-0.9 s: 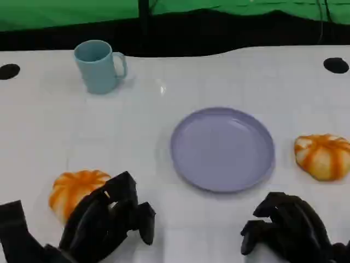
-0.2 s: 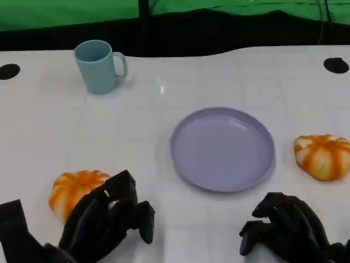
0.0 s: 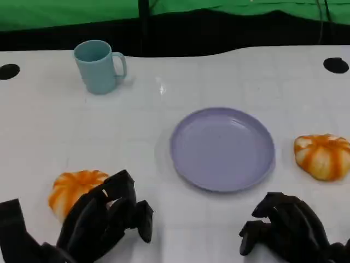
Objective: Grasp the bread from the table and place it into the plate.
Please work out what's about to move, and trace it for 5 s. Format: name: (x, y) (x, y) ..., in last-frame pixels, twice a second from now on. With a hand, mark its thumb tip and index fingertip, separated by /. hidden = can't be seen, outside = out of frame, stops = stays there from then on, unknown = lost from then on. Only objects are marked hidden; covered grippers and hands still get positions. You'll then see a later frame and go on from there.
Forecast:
orange striped bread roll: (81, 198) (81, 198) (81, 198) (81, 198) (81, 197) (81, 192) (88, 186) (100, 168) (141, 141) (183, 129) (206, 132)
left robot hand: (147, 241)/(133, 209) (141, 212)/(151, 173) (114, 217)/(130, 154) (91, 230)/(108, 157) (82, 224)/(104, 172) (79, 216)/(100, 173) (96, 207)/(107, 172) (109, 189)/(119, 155) (143, 165)/(158, 126) (181, 152)/(198, 114) (202, 154)/(220, 119)

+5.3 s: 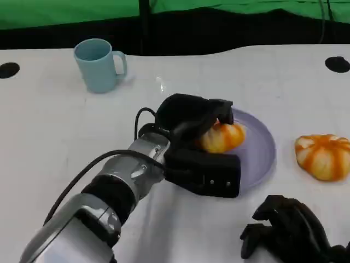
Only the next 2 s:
orange striped bread roll: (217, 136) (225, 161) stops
left robot hand: (211, 158)/(231, 123) (214, 168)/(232, 116) (207, 166)/(226, 113) (197, 163)/(211, 130) (172, 169)/(177, 159)

